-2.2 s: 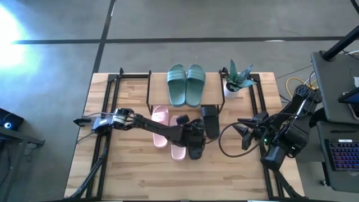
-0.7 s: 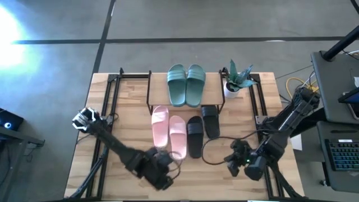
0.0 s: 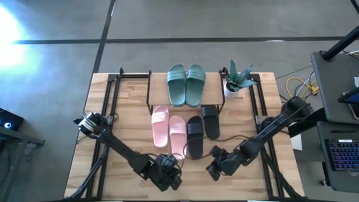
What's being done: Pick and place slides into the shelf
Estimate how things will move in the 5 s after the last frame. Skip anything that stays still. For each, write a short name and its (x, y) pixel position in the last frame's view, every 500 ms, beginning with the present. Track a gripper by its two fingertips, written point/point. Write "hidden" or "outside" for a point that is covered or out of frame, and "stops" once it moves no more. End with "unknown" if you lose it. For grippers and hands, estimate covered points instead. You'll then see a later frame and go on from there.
pink slide: (160, 127) (160, 127) (160, 127) (160, 127) (160, 127) (160, 127) (160, 127) (160, 127) (160, 118) (161, 113) (161, 112)
pink slide: (178, 138) (178, 137) (177, 127) stops
black slide: (195, 137) (195, 137) (195, 137) (195, 134) (194, 122) stops
robot's left gripper: (181, 171)/(181, 172) (181, 161)/(181, 161) (184, 152)/(184, 152) (174, 158)/(174, 158) (160, 160)/(160, 160) (154, 148)/(155, 148) (151, 140)/(152, 140) (157, 154)/(158, 154) (160, 144)/(160, 144) (158, 136)/(158, 136) (159, 152)/(159, 152)
robot's right gripper: (206, 168)/(206, 168) (196, 167)/(196, 167) (199, 157)/(199, 157) (200, 158)/(200, 157) (197, 141)/(197, 141) (198, 148)/(198, 148) (203, 152)/(203, 152) (187, 151)/(188, 151) (187, 149)/(187, 149) (187, 151)/(187, 151) (180, 156)/(180, 156)

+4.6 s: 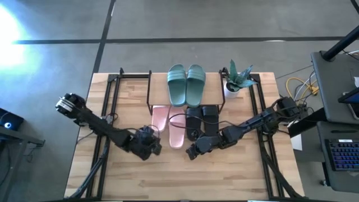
pink slide: (177, 127) (177, 127) (177, 122) (178, 114) stops
black slide: (194, 121) (193, 122) (193, 118) (194, 115) (194, 115) (194, 115) (194, 115) (194, 115) (194, 113) (194, 107) (194, 104)
black slide: (210, 120) (210, 120) (210, 120) (210, 120) (210, 119) (210, 114) (209, 107) stops
robot's left gripper: (160, 139)/(160, 140) (159, 153)/(159, 153) (160, 154)/(160, 154) (159, 152)/(159, 152) (160, 150)/(160, 150) (160, 150)/(160, 150) (162, 145)/(163, 145) (166, 137)/(167, 137) (166, 128)/(166, 129) (174, 135)/(174, 135) (181, 140)/(181, 140)
robot's right gripper: (187, 152)/(187, 151) (178, 156)/(178, 156) (175, 138)/(175, 138) (172, 141)/(172, 141) (204, 139)/(204, 139) (214, 135)/(214, 135) (211, 125)/(211, 125) (196, 140)/(196, 140) (191, 142)/(191, 141) (195, 126)/(195, 126) (191, 128)/(191, 128)

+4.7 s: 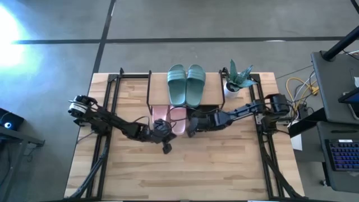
pink slide: (178, 114) (178, 111) (178, 108) stops
robot's left gripper: (176, 136)/(177, 136) (182, 133)/(182, 133) (182, 125)/(183, 125) (183, 129)/(183, 129) (175, 137)/(175, 137) (166, 137)/(167, 137) (164, 130)/(164, 131) (169, 131)/(169, 131) (161, 131)/(161, 132) (156, 126)/(156, 126) (158, 125)/(158, 125)
robot's right gripper: (193, 125)/(193, 125) (191, 130)/(191, 130) (193, 137)/(193, 136) (208, 134)/(208, 134) (211, 129)/(211, 129) (212, 120)/(212, 120) (206, 128)/(206, 128) (193, 137)/(193, 136) (198, 126)/(198, 126) (202, 124)/(202, 124) (202, 123)/(202, 123)

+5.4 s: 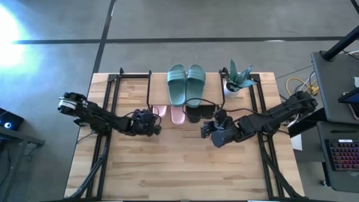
pink slide: (178, 105) (178, 105) (178, 104) (177, 98) stops
robot's left gripper: (157, 117)/(158, 117) (169, 130)/(170, 130) (182, 128)/(182, 128) (180, 117)/(180, 117) (182, 131)/(183, 131) (170, 129)/(170, 129) (167, 129)/(167, 130) (167, 129)/(167, 130) (167, 129)/(167, 130) (170, 130)/(170, 131) (171, 111)/(171, 111)
robot's right gripper: (205, 122)/(205, 122) (205, 122)/(205, 122) (204, 123)/(205, 123) (205, 124)/(205, 124) (205, 133)/(205, 133) (196, 127)/(196, 127) (195, 117)/(195, 117) (201, 127)/(202, 127) (209, 118)/(209, 118) (202, 139)/(202, 139) (204, 117)/(204, 117)

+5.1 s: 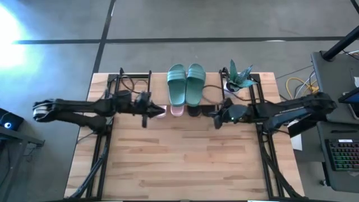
robot's left gripper: (166, 110)/(166, 111) (141, 106)/(141, 107) (127, 99)/(127, 100) (141, 109)/(141, 109) stops
robot's right gripper: (208, 114)/(208, 114) (222, 109)/(222, 109) (228, 112)/(228, 112) (223, 108)/(223, 108) (222, 113)/(222, 113) (223, 113)/(223, 113) (229, 104)/(229, 104) (234, 97)/(234, 97) (230, 122)/(230, 122) (230, 128)/(230, 128) (230, 128)/(230, 128)

